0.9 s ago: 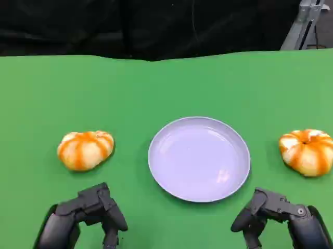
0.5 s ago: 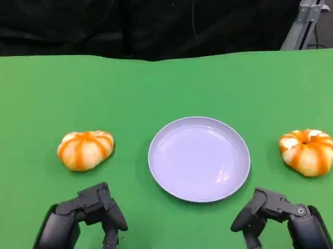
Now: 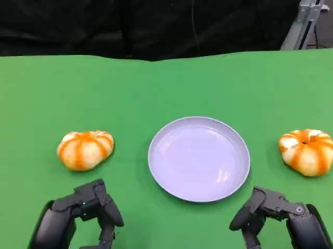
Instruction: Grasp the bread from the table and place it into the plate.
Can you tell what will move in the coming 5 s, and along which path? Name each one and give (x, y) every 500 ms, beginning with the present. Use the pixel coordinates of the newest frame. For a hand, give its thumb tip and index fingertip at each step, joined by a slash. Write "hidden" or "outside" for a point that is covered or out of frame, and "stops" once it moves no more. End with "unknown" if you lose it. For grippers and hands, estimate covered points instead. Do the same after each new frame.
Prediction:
orange-striped bread roll: (86, 150) (86, 150) (86, 150) (86, 150) (92, 148) (110, 138) (131, 121) (160, 120) (188, 135) (194, 155) (193, 162)
left robot hand: (108, 220)/(122, 225) (116, 208)/(119, 160) (99, 176)/(102, 124) (88, 166)/(94, 123) (88, 166)/(99, 137) (104, 157)/(117, 133) (128, 144)/(136, 118) (157, 145)/(164, 117) (180, 157)/(192, 131) (188, 165)/(210, 126) (182, 163)/(207, 112)
right robot hand: (248, 224)/(231, 229) (244, 223)/(227, 227) (243, 221)/(225, 226) (242, 221)/(225, 226) (242, 222)/(225, 227) (242, 222)/(225, 227) (241, 222)/(224, 227) (240, 222)/(223, 227) stops

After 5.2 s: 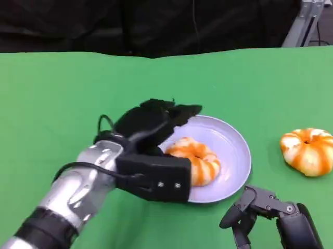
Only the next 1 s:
left robot hand: (178, 160)/(201, 108) (156, 171)/(168, 121) (122, 193)/(138, 178)

